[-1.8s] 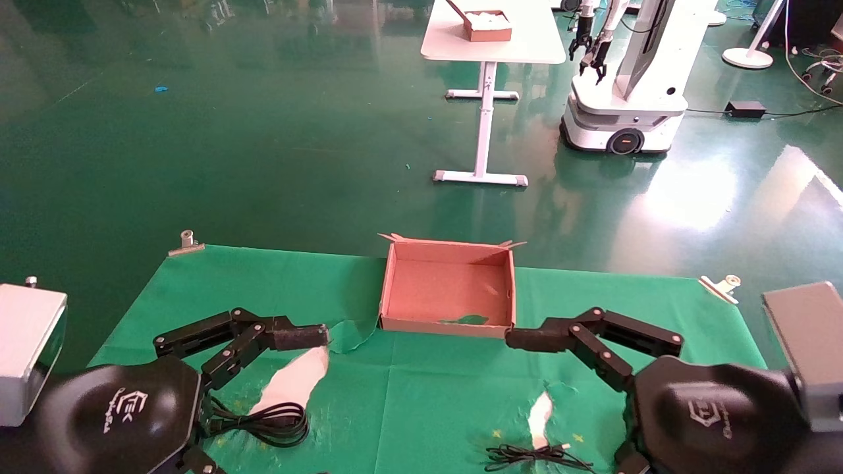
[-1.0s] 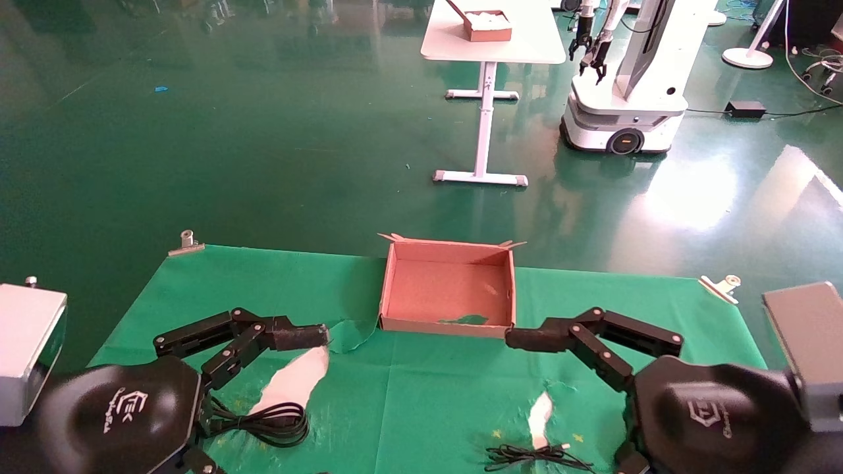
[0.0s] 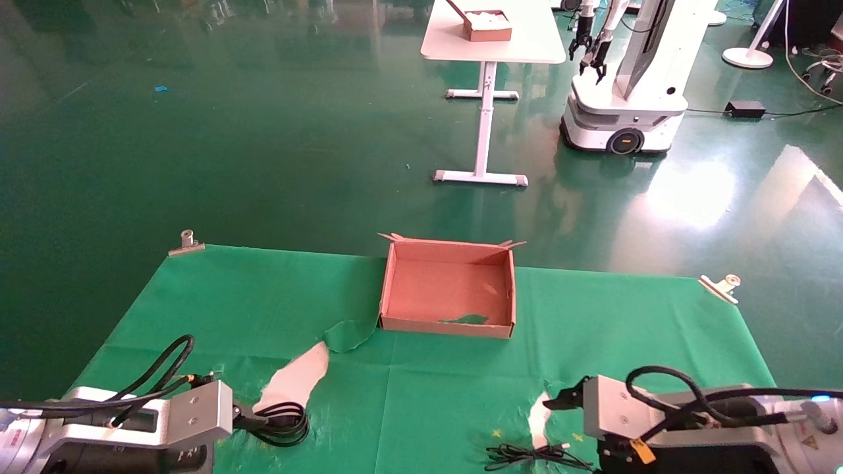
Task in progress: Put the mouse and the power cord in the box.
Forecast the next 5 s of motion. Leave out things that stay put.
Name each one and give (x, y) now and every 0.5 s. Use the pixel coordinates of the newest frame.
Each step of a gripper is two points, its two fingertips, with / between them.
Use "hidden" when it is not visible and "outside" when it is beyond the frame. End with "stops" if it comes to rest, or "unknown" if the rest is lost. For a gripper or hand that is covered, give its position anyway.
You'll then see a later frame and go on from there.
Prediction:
coiled black power cord: (257, 423) (257, 423) (258, 421) (260, 418) (261, 417) (262, 414) (264, 406) (290, 372) (333, 322) (375, 273) (429, 274)
black wired mouse: (643, 454) (643, 454) (643, 454) (643, 454) (643, 454) (643, 454) (643, 454) (636, 438) (625, 410) (614, 382) (662, 330)
robot's left gripper: outside/(263, 437) (252, 467)/(252, 410) (256, 439)/(256, 387) (256, 434)/(256, 383) (256, 434)/(256, 383) (257, 432)/(257, 384) (260, 425)/(260, 392) (260, 415)/(260, 402) (263, 403)/(263, 397) (339, 303)/(339, 298) (447, 272)/(446, 267)
robot's right gripper: outside/(548, 408) (552, 472)/(557, 402) (559, 472)/(563, 402) (546, 464)/(545, 400) (534, 459)/(530, 402) (534, 459)/(530, 405) (530, 450)/(527, 413) (527, 439)/(526, 425) (528, 417)/(528, 413) (553, 320)/(553, 317) (636, 247)/(637, 243)

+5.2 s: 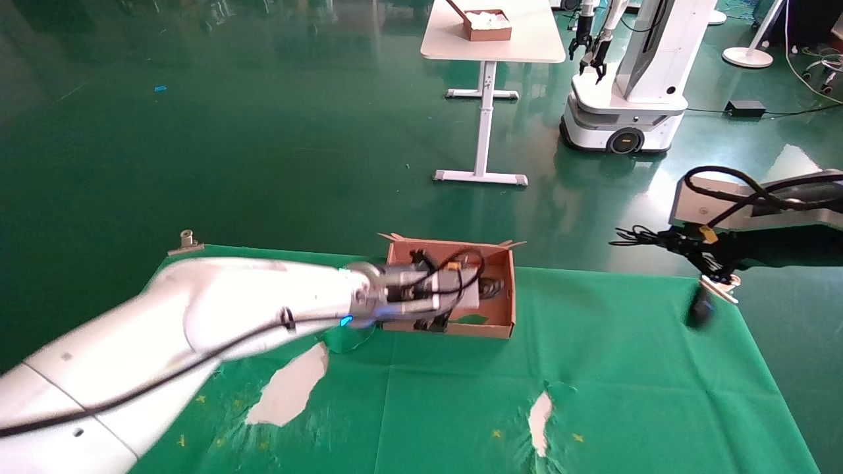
coiled black power cord: (453, 288) (448, 299) (450, 311) stops
black wired mouse: (697, 303) (622, 299) (631, 346) (585, 330) (471, 283) (456, 280) stops
robot's left gripper: (445, 292)/(445, 287) (440, 302)/(440, 295) (425, 299)/(425, 279) (320, 300)/(314, 263) (295, 311)/(287, 266) (294, 312)/(286, 267) (294, 312)/(285, 267) (294, 312)/(286, 267) (294, 312)/(286, 267) (306, 336)/(295, 292) (348, 392)/(331, 346)
robot's right gripper: (654, 241)/(655, 238) (651, 245)/(652, 242) (615, 237)/(616, 234) (545, 232)/(546, 228) (442, 225)/(441, 222) (449, 260)/(449, 257) (460, 269)/(459, 264) (456, 289)/(455, 270) (443, 338)/(451, 297) (441, 362)/(459, 307) (464, 386)/(483, 313)

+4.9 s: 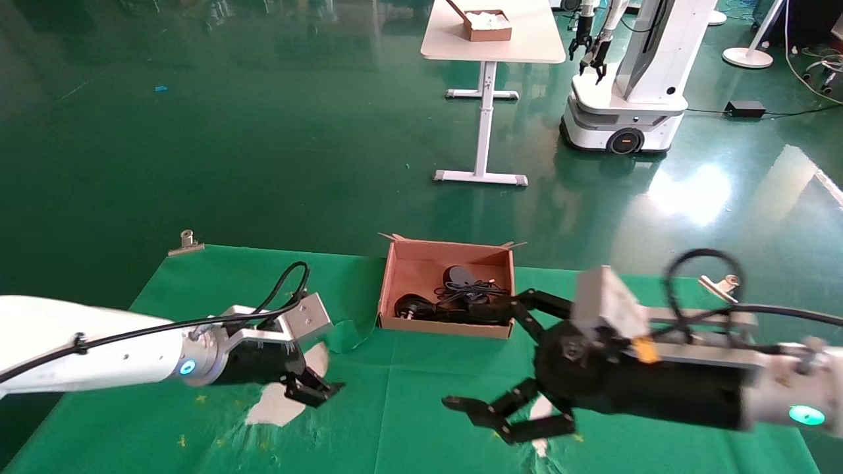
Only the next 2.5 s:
robot's left gripper: (339, 383)/(324, 338) (374, 412)/(355, 361) (376, 422)/(360, 355) (324, 465)/(321, 352) outside/(312, 356) (316, 472)/(316, 354)
robot's right gripper: (457, 379)/(476, 311) (502, 435)/(513, 332) (514, 453)/(521, 340) stops

